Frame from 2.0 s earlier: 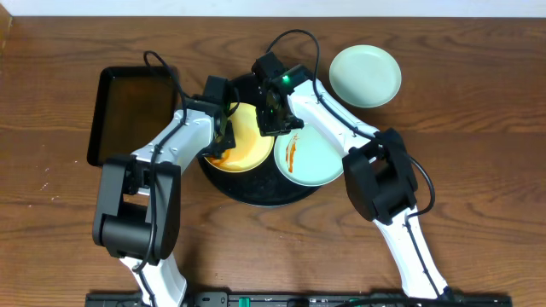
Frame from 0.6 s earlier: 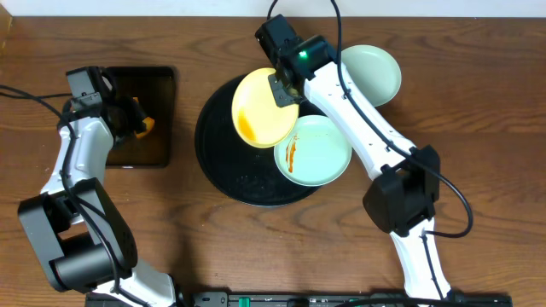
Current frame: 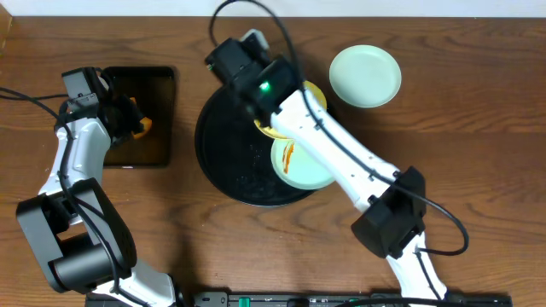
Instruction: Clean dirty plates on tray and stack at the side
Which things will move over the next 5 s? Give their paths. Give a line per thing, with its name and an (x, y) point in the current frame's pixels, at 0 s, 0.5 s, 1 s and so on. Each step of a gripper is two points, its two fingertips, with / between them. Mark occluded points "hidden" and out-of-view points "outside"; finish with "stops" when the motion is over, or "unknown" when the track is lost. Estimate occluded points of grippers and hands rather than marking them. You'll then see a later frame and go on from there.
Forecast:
yellow plate: (289, 109) (285, 112) (285, 111) (286, 110) (285, 101) (284, 91) (292, 75) (298, 61) (304, 52) (287, 76) (358, 70)
sauce-stained pale green plate: (310, 154) (307, 158) (307, 158) (307, 158) (297, 158) (286, 159) stops
robot's right gripper: (285, 71)/(285, 71) (290, 89)/(320, 78) (313, 97)/(338, 100) (312, 112)/(329, 116) (316, 115)/(316, 115) (320, 79)/(320, 79) (318, 57)/(318, 57) (297, 41)/(297, 41) (307, 24)/(307, 24) (308, 64)/(308, 64) (409, 62)/(409, 62)

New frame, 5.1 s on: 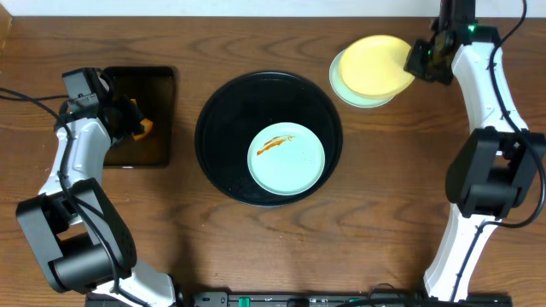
yellow plate: (377, 67) (365, 75) stops
sauce-stained pale green plate: (286, 159) (286, 159) (286, 159) (286, 159) (284, 158) (278, 156) (269, 144) (265, 146) (264, 151) (264, 147) (265, 142)
robot's left gripper: (131, 118)/(133, 117) (131, 118)/(133, 117) (131, 118)/(133, 117) (131, 119)/(133, 118) (131, 119)/(133, 118) (131, 118)/(133, 117) (131, 118)/(133, 117) (131, 117)/(132, 116) (131, 117)/(132, 116) (131, 117)/(132, 116) (139, 130)/(140, 129)
robot's right gripper: (414, 71)/(414, 71) (363, 85)/(389, 94) (314, 147)/(330, 150) (302, 171)/(320, 178) (300, 173)/(319, 180) (293, 179)/(308, 186) (296, 148)/(296, 148) (301, 129)/(301, 129) (285, 142)/(306, 135) (300, 143)/(300, 143) (299, 130)/(299, 130)

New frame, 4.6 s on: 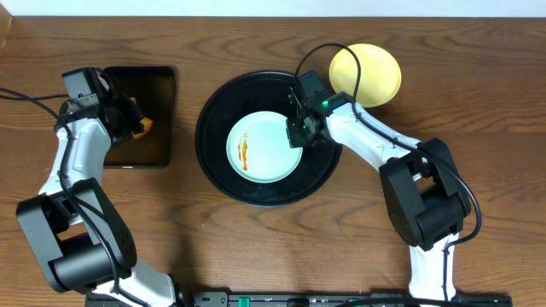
orange sponge: (140, 121) (145, 132) (147, 132) (145, 126) (136, 112) (127, 99) (122, 92) (120, 95) (118, 80) (90, 53) (195, 61)
robot's left gripper: (131, 117)/(132, 116) (139, 131)/(141, 130) (138, 122)/(139, 121) (139, 127)/(140, 126) (122, 78)/(123, 77) (105, 65)/(105, 64) (104, 50)/(105, 50) (122, 100)/(122, 99) (125, 99)/(125, 98) (93, 53)/(93, 53) (198, 61)/(198, 61)

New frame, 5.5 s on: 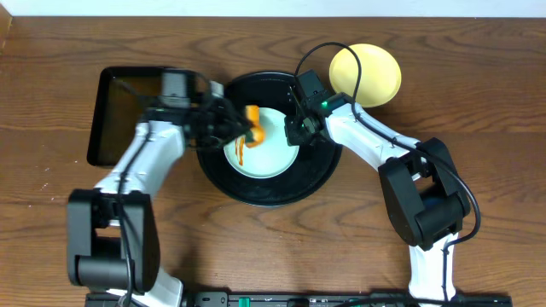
orange sponge: (253, 125) (262, 130) (272, 126) (278, 126) (275, 129) (271, 127) (270, 127) (261, 135) (263, 142) (275, 144) (253, 150)
robot's left gripper: (252, 126)/(253, 125) (257, 134)/(258, 134) (266, 126)/(267, 126) (277, 127)/(279, 126) (265, 128)/(272, 126) (259, 122)/(272, 118) (257, 123)/(270, 119) (261, 132)/(263, 131) (251, 131)/(253, 131) (282, 140)/(283, 140) (241, 148)/(243, 148)

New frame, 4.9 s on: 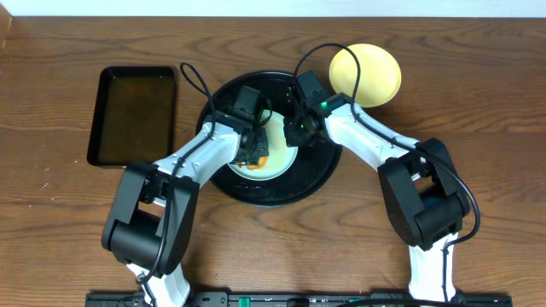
sauce-stained pale green plate: (260, 145) (259, 145) (259, 145) (258, 145) (258, 145) (257, 145) (257, 144) (263, 142) (276, 133) (288, 125) (284, 125)
orange sponge: (255, 153) (242, 137) (243, 138) (244, 139) (253, 141) (242, 147) (225, 145) (187, 111) (163, 106) (146, 107) (146, 107)
robot's left gripper: (251, 151)/(253, 151) (240, 132)/(242, 132) (264, 132)/(265, 132) (221, 139)/(223, 138) (251, 137)/(253, 137) (261, 151)/(262, 150) (219, 144)/(220, 144) (192, 97)/(194, 97) (137, 105)/(139, 104) stops
robot's right gripper: (295, 136)/(295, 136) (295, 136)/(295, 136) (296, 136)/(296, 136) (290, 137)/(290, 137) (293, 136)/(293, 136) (294, 136)/(294, 136) (291, 138)/(291, 138) (295, 136)/(295, 136) (313, 95)/(313, 95) (315, 128)/(329, 128) (309, 140)/(319, 141)

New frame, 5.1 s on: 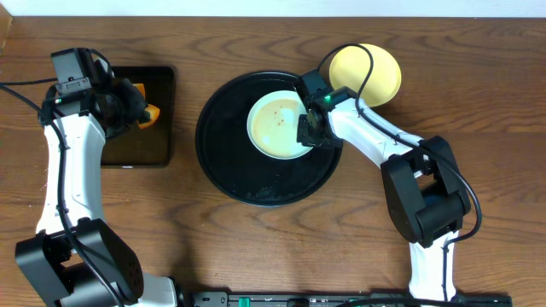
sauce-stained pale green plate: (283, 125) (283, 115) (301, 110) (295, 121) (292, 124) (293, 124) (292, 124) (281, 129) (270, 134) stops
orange sponge: (146, 107) (146, 107) (146, 107) (146, 107) (147, 109) (147, 109) (147, 109) (158, 107) (169, 106) (228, 120) (274, 133)
robot's left gripper: (138, 105)/(140, 104) (138, 106)/(140, 104) (138, 106)/(140, 104) (139, 106)/(140, 105) (139, 107)/(140, 105) (139, 107)/(140, 106) (139, 107)/(140, 106) (139, 107)/(140, 106) (166, 103)/(168, 102) (238, 121)/(240, 120) (273, 129)/(274, 128)
robot's right gripper: (310, 140)/(318, 141) (311, 109)/(311, 109) (319, 71)/(319, 71) (303, 72)/(303, 72) (320, 99)/(341, 97) (307, 139)/(331, 144) (299, 142)/(326, 152) (313, 141)/(313, 141) (307, 138)/(307, 138) (304, 141)/(304, 141) (304, 142)/(304, 142)

